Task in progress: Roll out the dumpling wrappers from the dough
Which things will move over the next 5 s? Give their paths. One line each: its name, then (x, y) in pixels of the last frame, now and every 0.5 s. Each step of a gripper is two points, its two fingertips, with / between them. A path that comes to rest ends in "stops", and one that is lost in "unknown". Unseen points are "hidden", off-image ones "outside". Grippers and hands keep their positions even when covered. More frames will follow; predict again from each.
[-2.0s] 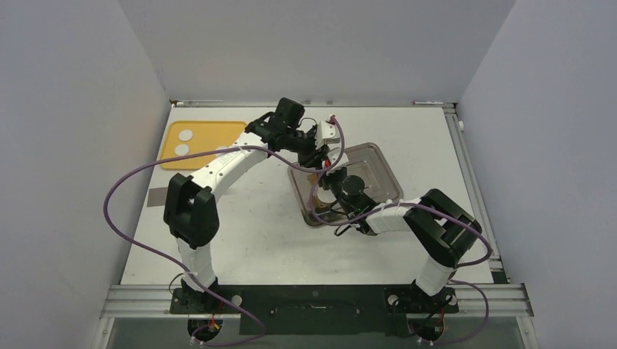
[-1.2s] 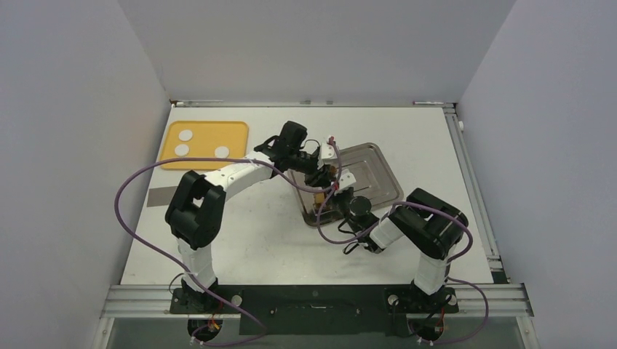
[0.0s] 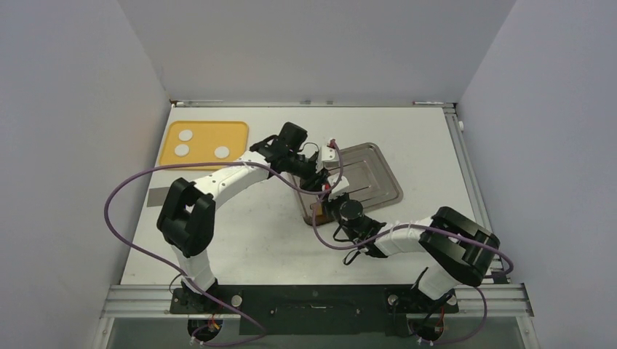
metal tray: (346, 184) (346, 185) (346, 185) (346, 186) (345, 186) (343, 186) (342, 186) (342, 191) (343, 197) (344, 203) (343, 205)
wooden dough roller: (323, 201) (324, 194) (325, 190) (327, 186) (325, 185) (322, 185) (318, 185) (317, 188) (317, 191) stops
flattened white dough piece: (326, 197) (326, 197) (325, 198) (325, 199) (324, 199) (323, 199) (322, 199) (322, 203) (321, 208) (321, 213) (320, 216)
robot's left gripper: (331, 189)/(331, 193) (335, 160)/(335, 165) (332, 167)/(333, 172) (339, 175)/(339, 180) (341, 187)/(340, 192) (338, 192)/(337, 197) (328, 171)/(329, 176) (324, 158)/(325, 163) (326, 176)/(327, 180) (323, 179)/(324, 184) (322, 176)/(322, 181)
robot's right gripper: (318, 194)/(324, 191) (322, 164)/(327, 161) (320, 173)/(325, 170) (324, 180)/(329, 177) (325, 191)/(330, 189) (322, 197)/(327, 194) (314, 178)/(320, 175) (312, 164)/(317, 162) (315, 182)/(320, 178) stops

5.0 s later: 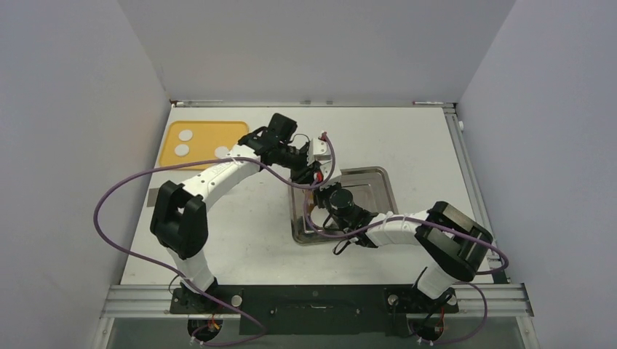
metal tray: (343, 205) (345, 210) (347, 215) (347, 216) (347, 216) (349, 208) (351, 193) (353, 190) (354, 190) (355, 193) (353, 197)
wooden dough roller: (317, 195) (318, 204) (319, 205) (318, 201) (316, 205) (320, 211) (327, 197) (327, 199) (324, 207) (324, 200) (328, 192)
flattened white dough piece: (320, 216) (322, 221) (323, 224) (323, 225) (323, 224) (325, 218) (329, 206) (330, 203) (331, 204) stops
robot's left gripper: (322, 179)/(322, 184) (326, 191)/(326, 196) (328, 195)/(328, 201) (326, 181)/(327, 186) (326, 189)/(325, 194) (330, 201)/(330, 207) (340, 183)/(341, 189) (336, 192)/(336, 197) (335, 201)/(335, 207) (331, 194)/(332, 199) (340, 171)/(340, 176)
robot's right gripper: (311, 185)/(317, 182) (316, 196)/(322, 194) (317, 201)/(323, 198) (314, 187)/(320, 185) (314, 194)/(320, 191) (320, 206)/(326, 204) (328, 188)/(334, 187) (325, 196)/(331, 194) (323, 206)/(330, 204) (321, 200)/(327, 198) (332, 178)/(337, 176)

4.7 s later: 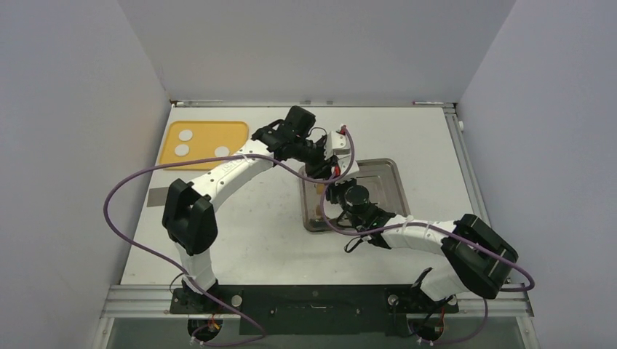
metal tray: (354, 195) (351, 200) (346, 207) (342, 209) stops
wooden dough roller: (326, 193) (331, 190) (328, 194) (319, 193) (313, 196) (322, 189) (321, 187) (323, 187) (319, 189) stops
flattened white dough piece: (332, 207) (330, 210) (326, 215) (322, 218) stops
robot's left gripper: (336, 173)/(336, 179) (340, 178)/(340, 182) (336, 190)/(336, 194) (328, 178)/(328, 182) (325, 167)/(324, 189) (309, 175)/(305, 197) (307, 187)/(306, 204) (313, 193)/(313, 193) stops
robot's right gripper: (325, 179)/(331, 176) (332, 185)/(338, 182) (327, 196)/(333, 194) (318, 183)/(324, 182) (310, 191)/(315, 187) (320, 192)/(324, 188) (315, 191)/(319, 187) (316, 190)/(319, 186) (309, 196)/(316, 190) (310, 189)/(324, 183) (307, 182)/(321, 176)

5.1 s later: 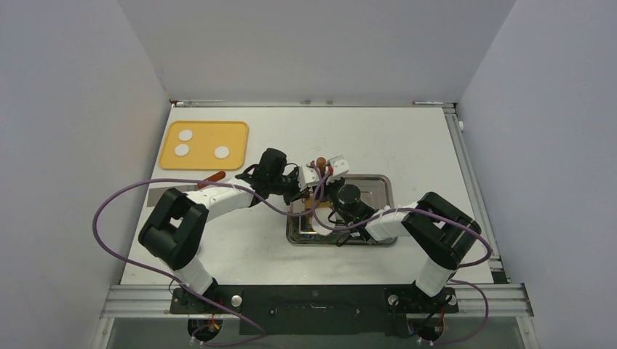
wooden dough roller: (318, 188) (318, 179) (321, 202) (323, 210) (323, 212) (320, 210) (315, 206) (313, 203) (322, 208) (325, 203) (328, 218)
robot's left gripper: (310, 196)/(310, 196) (310, 186)/(312, 200) (292, 184)/(298, 194) (301, 170)/(306, 183) (301, 176)/(303, 180) (299, 176)/(301, 181) (298, 178)/(299, 181) stops
robot's right gripper: (310, 178)/(316, 175) (312, 170)/(316, 167) (312, 196)/(316, 192) (313, 203)/(316, 199) (313, 203)/(317, 199) (320, 209)/(324, 205) (301, 189)/(304, 184) (308, 200)/(312, 196) (317, 203)/(321, 199) (317, 194)/(322, 190) (323, 212)/(327, 209)

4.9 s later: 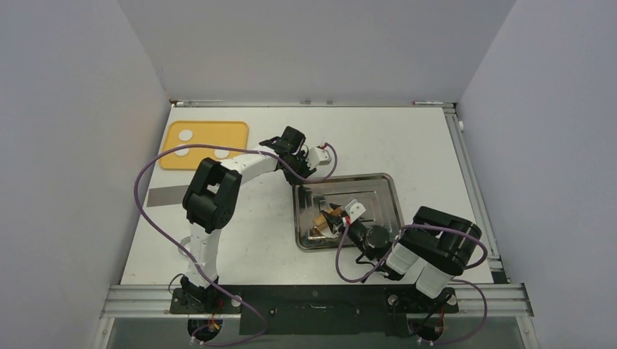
metal tray: (349, 212) (349, 212) (349, 212) (349, 212) (348, 213) (346, 213) (342, 214) (339, 215) (338, 215) (337, 216) (338, 221)
wooden dough roller: (329, 219) (322, 215) (332, 224) (332, 223) (331, 222) (325, 219) (318, 219) (310, 219) stops
flattened white dough piece: (330, 224) (330, 224) (330, 224) (330, 224) (329, 224) (325, 224) (321, 225) (317, 226) (317, 226) stops
robot's right gripper: (323, 212)/(327, 208) (318, 210)/(323, 206) (330, 217)/(334, 214) (326, 213)/(331, 210) (326, 211)/(331, 209) (327, 218)/(332, 216) (319, 215)/(324, 213) (310, 211)/(315, 209) (312, 218)/(317, 216) (309, 215)/(314, 213) (307, 208)/(313, 207)

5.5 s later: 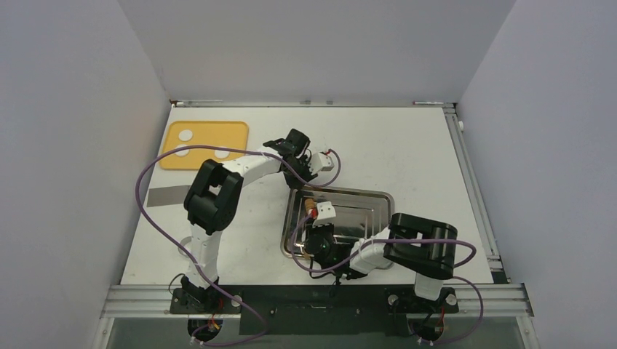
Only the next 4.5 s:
wooden dough roller: (309, 227) (326, 229) (342, 219) (332, 210) (319, 207) (320, 211) (315, 208) (311, 213) (310, 227) (301, 229)
robot's left gripper: (300, 186)/(300, 188) (300, 186)/(300, 188) (297, 182)/(299, 188) (299, 155)/(297, 172) (307, 175)/(297, 199) (304, 192)/(301, 196) (297, 196)/(296, 202) (291, 207)/(291, 212) (285, 222)/(284, 227) (275, 222)/(274, 228)
robot's right gripper: (310, 223)/(316, 222) (326, 222)/(331, 220) (337, 208)/(342, 206) (329, 204)/(334, 200) (308, 200)/(312, 195) (305, 200)/(308, 195) (303, 205)/(315, 191) (327, 198)/(343, 192) (348, 216)/(364, 214) (348, 213)/(365, 212)

